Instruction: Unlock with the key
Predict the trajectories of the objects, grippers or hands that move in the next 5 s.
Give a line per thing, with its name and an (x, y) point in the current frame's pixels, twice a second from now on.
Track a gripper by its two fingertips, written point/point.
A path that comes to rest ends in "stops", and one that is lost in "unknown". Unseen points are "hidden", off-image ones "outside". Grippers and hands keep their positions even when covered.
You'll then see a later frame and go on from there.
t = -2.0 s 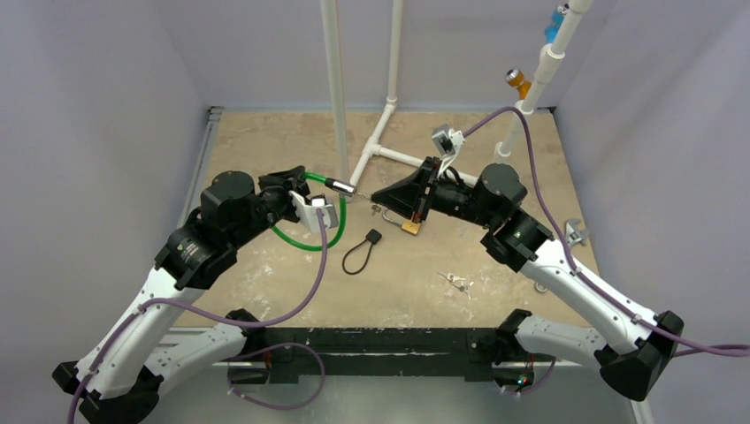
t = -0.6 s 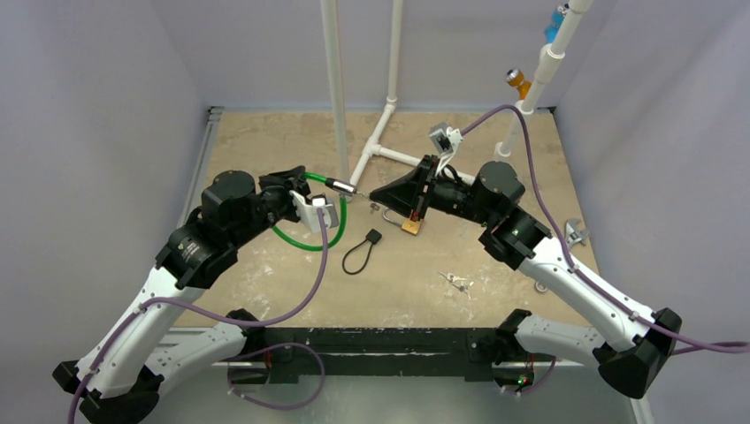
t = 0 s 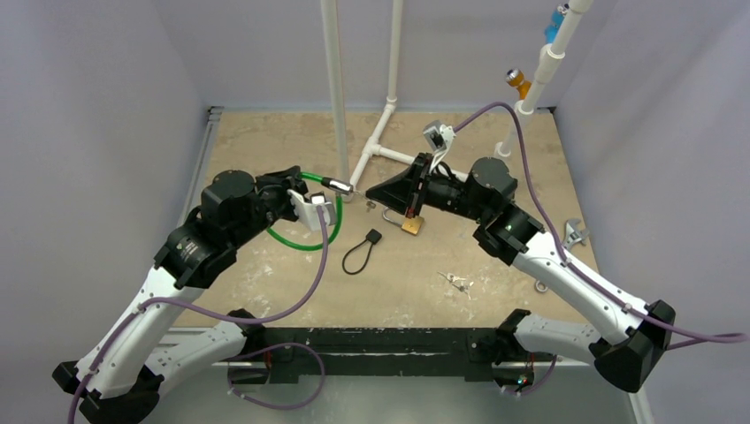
cable lock keys on a ring: (367, 200) (361, 200) (360, 198) (359, 196) (360, 200) (362, 210) (364, 220) (363, 215) (361, 208) (360, 205) (359, 212)
robot's left gripper: (300, 170)/(301, 173) (296, 169)/(297, 172) (295, 170)/(296, 173) (293, 171)/(295, 174) (293, 169)/(295, 172) (295, 173)/(296, 176) (303, 188)/(303, 191) (306, 190)/(306, 193) (300, 177)/(301, 180) (302, 179)/(303, 182) (307, 180)/(308, 183)
robot's right gripper: (367, 192)/(368, 191) (360, 192)/(361, 191) (362, 187)/(363, 186) (359, 187)/(359, 186) (358, 191)/(359, 190) (358, 202)/(359, 201) (363, 208)/(364, 207) (366, 212)/(367, 211) (358, 200)/(359, 199) (355, 193)/(356, 192) (349, 203)/(360, 185)

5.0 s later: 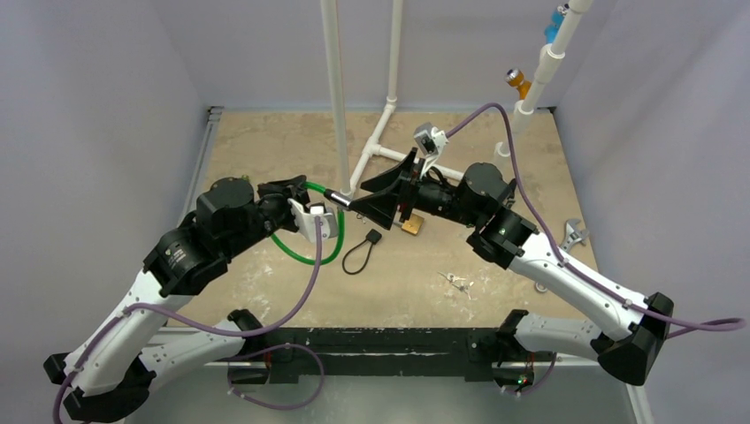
green cable lock: (308, 224) (314, 225) (316, 225) (318, 224) (341, 239) (359, 251) (349, 250) (336, 247) (330, 243) (325, 241) (319, 237)
robot's left gripper: (307, 180)/(307, 183) (311, 181)/(312, 184) (314, 182)/(315, 185) (313, 180)/(314, 183) (323, 175)/(335, 223) (351, 213)/(354, 250) (360, 225)/(360, 231) (344, 228)/(344, 236) (340, 225)/(340, 233) (339, 223)/(340, 232) (336, 218)/(337, 226)
robot's right gripper: (349, 203)/(360, 185) (357, 204)/(366, 185) (357, 211)/(366, 190) (354, 199)/(356, 194) (353, 206)/(355, 201) (356, 213)/(358, 208) (353, 213)/(356, 207) (364, 201)/(367, 190) (360, 210)/(364, 196) (351, 217)/(353, 208) (352, 207)/(352, 206)

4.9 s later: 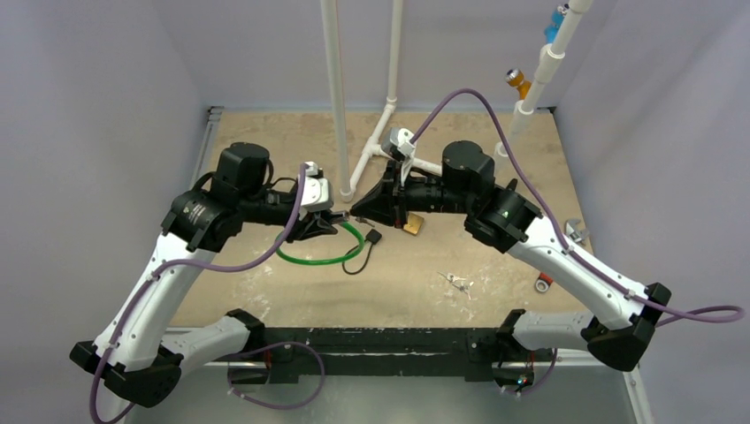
green cable lock: (320, 239) (309, 223) (299, 208) (304, 199) (309, 190) (316, 188) (326, 198) (335, 209) (343, 218) (348, 225) (339, 229)
cable lock keys on a ring: (361, 219) (352, 214) (343, 210) (349, 206) (355, 203) (359, 202) (359, 207) (360, 211) (361, 213) (365, 210) (349, 207)
robot's left gripper: (337, 220)/(338, 228) (329, 203)/(330, 212) (320, 195)/(321, 203) (323, 177)/(324, 185) (325, 175)/(326, 183) (334, 179)/(336, 188) (339, 193)/(340, 204) (350, 205)/(350, 215) (348, 200)/(349, 211) (354, 203)/(355, 214) (327, 192)/(329, 203)
robot's right gripper: (352, 209)/(352, 207) (345, 199)/(346, 197) (340, 199)/(341, 198) (344, 189)/(345, 188) (343, 189)/(346, 189) (381, 169)/(388, 159) (391, 200)/(403, 172) (376, 226)/(380, 185) (359, 217)/(360, 213) (372, 222)/(373, 218) (380, 226)/(381, 223)

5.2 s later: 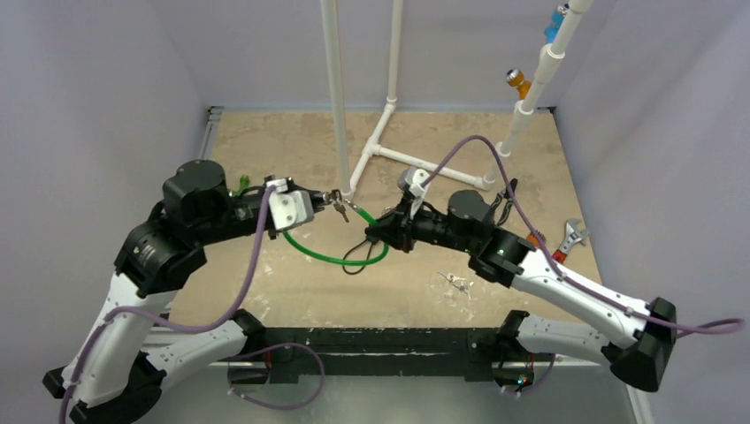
green cable lock: (333, 230) (311, 236) (299, 240) (295, 246) (296, 253) (300, 253) stops
cable lock keys on a ring: (339, 205) (320, 201) (310, 200) (306, 202) (304, 204) (306, 206) (307, 207) hidden hidden hidden hidden
robot's left gripper: (322, 194)/(324, 204) (296, 198)/(300, 205) (286, 209)/(290, 216) (279, 205)/(282, 211) (278, 212)/(281, 218) (281, 214)/(284, 220) (276, 187)/(293, 213) (314, 162)/(325, 204) (327, 169)/(334, 213) (327, 173)/(332, 217) (327, 176)/(332, 220)
robot's right gripper: (367, 227)/(369, 224) (350, 242)/(353, 239) (335, 249)/(340, 245) (332, 242)/(350, 228) (353, 219)/(376, 205) (392, 206)/(419, 200) (394, 207)/(422, 201) (413, 223)/(439, 223) (437, 260)/(458, 263) (444, 276)/(460, 280) (448, 275)/(457, 277)

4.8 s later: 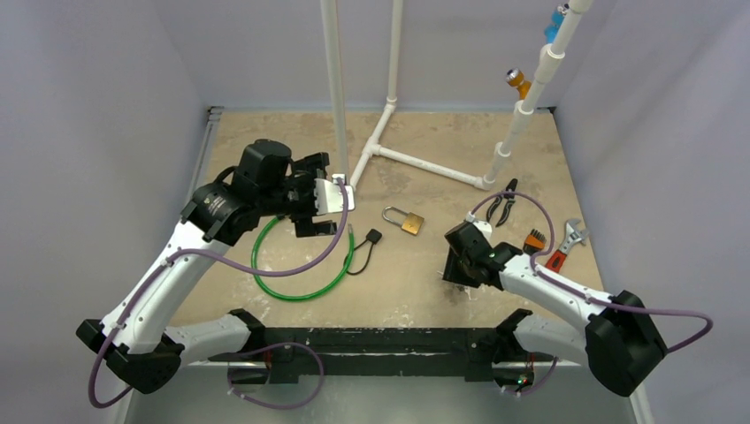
small silver keys on a ring: (450, 279) (449, 276) (444, 272) (434, 253) (409, 214) (400, 210) (401, 205) (399, 199) (399, 198) (399, 196) (387, 208)
robot's left gripper: (327, 175)/(332, 219) (327, 179)/(331, 223) (330, 181)/(333, 225) (335, 181)/(336, 228) (359, 205)/(354, 247) (373, 194)/(377, 237) (383, 200)/(390, 230) (391, 199)/(397, 212) (392, 201)/(396, 208) (391, 197)/(391, 197) (377, 207)/(378, 208)
robot's right gripper: (447, 276)/(459, 279) (450, 275)/(454, 276) (447, 273)/(449, 273) (439, 255)/(440, 255) (414, 214)/(415, 213) (406, 209)/(407, 209) (409, 202)/(410, 201) (406, 197)/(407, 196) (403, 197)/(404, 196) (401, 198)/(405, 195) (403, 194)/(420, 179)

